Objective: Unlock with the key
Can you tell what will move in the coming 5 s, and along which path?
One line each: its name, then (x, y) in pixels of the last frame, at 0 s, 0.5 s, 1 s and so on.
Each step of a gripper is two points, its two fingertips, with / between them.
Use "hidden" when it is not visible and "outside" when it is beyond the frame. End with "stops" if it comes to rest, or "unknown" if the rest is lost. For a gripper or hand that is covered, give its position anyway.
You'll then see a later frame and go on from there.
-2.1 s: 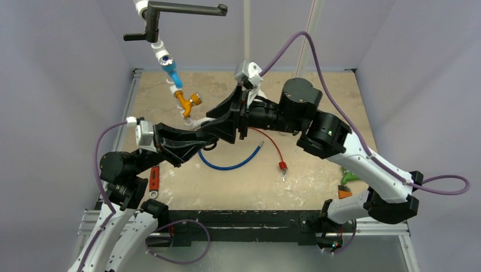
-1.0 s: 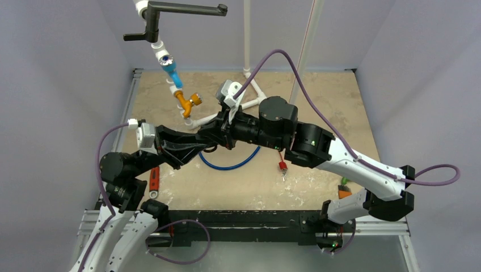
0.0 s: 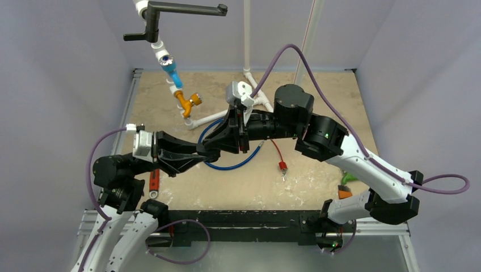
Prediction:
black padlock with key: (209, 153) (205, 153) (200, 153) (198, 154) (198, 152) (197, 150) (195, 150) (203, 156) (206, 160) stops
robot's left gripper: (206, 149)/(207, 153) (205, 149)/(205, 153) (194, 150)/(195, 154) (191, 151)/(192, 155) (194, 150)/(195, 154) (194, 150)/(195, 154) (192, 151)/(193, 155) (197, 147)/(199, 158) (205, 158)/(206, 169) (206, 157)/(207, 173) (201, 153)/(203, 170)
robot's right gripper: (205, 145)/(205, 141) (202, 142)/(202, 142) (184, 144)/(184, 144) (182, 144)/(182, 144) (185, 159)/(186, 141) (207, 155)/(206, 137) (198, 152)/(198, 151) (194, 155)/(194, 151) (204, 164)/(204, 160) (216, 158)/(217, 153) (211, 165)/(211, 161)

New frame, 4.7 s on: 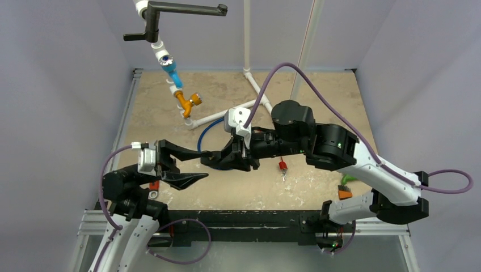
black padlock with key: (213, 160) (203, 162) (198, 159) (198, 163) (202, 161) (205, 158) (206, 157) (203, 157) stops
robot's left gripper: (205, 155)/(206, 171) (201, 155)/(202, 170) (202, 160)/(202, 163) (202, 158)/(203, 168) (202, 160)/(202, 167) (206, 154)/(207, 160) stops
robot's right gripper: (218, 161)/(218, 156) (206, 163)/(206, 158) (204, 163)/(204, 158) (203, 166)/(203, 161) (203, 166)/(203, 161) (210, 129)/(210, 129) (189, 139)/(189, 139) (188, 146)/(188, 146) (195, 153)/(195, 152) (193, 144)/(198, 129) (193, 149)/(196, 138)

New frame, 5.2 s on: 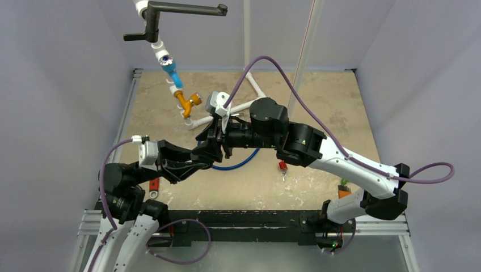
black padlock with key: (202, 159) (202, 157) (200, 153) (205, 159) (207, 163) (207, 163) (207, 162) (209, 161) (209, 159) (210, 157) (213, 160)
robot's left gripper: (204, 155)/(206, 161) (204, 154)/(206, 159) (200, 146)/(203, 151) (207, 155)/(208, 161) (208, 163)/(208, 170) (209, 160)/(209, 166) (209, 159)/(210, 165) (209, 156)/(209, 172) (210, 161)/(211, 180) (210, 166)/(210, 167) (207, 168)/(207, 169)
robot's right gripper: (193, 149)/(196, 139) (195, 146)/(195, 146) (194, 136)/(194, 136) (203, 149)/(209, 134) (216, 162)/(216, 147) (214, 164)/(214, 156) (214, 161)/(214, 160) (216, 164)/(216, 161) (216, 157)/(217, 154) (215, 156)/(216, 153) (211, 160)/(213, 151)

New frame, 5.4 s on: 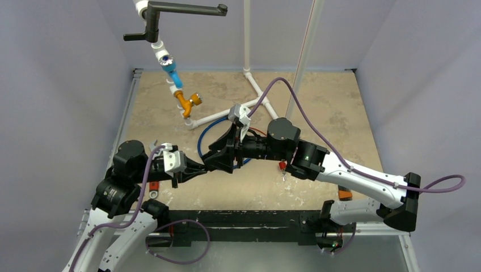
black padlock with key: (215, 163) (217, 167) (218, 171) (220, 174) (229, 186) (236, 186) (240, 181) stops
robot's left gripper: (207, 169)/(207, 170) (207, 169)/(207, 170) (207, 171)/(207, 172) (207, 172)/(207, 173) (206, 161)/(209, 186) (201, 167)/(204, 190) (191, 169)/(195, 191) (179, 163)/(187, 183) (141, 136)/(157, 139) (147, 129)/(167, 130) (161, 129)/(179, 131)
robot's right gripper: (205, 161)/(208, 149) (213, 156)/(221, 143) (220, 177)/(221, 155) (215, 175)/(215, 169) (228, 194)/(229, 189) (236, 187)/(238, 184) (238, 184)/(243, 178) (240, 165)/(254, 152) (290, 125)/(311, 129) (326, 114)/(346, 125) (319, 118)/(339, 126)

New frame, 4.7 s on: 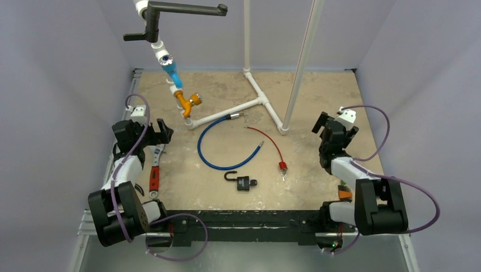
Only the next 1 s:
robot's left gripper: (154, 131)/(172, 131) (169, 128)/(188, 132) (170, 125)/(189, 131)
robot's right gripper: (322, 122)/(342, 131) (314, 120)/(334, 126) (313, 118)/(334, 123)

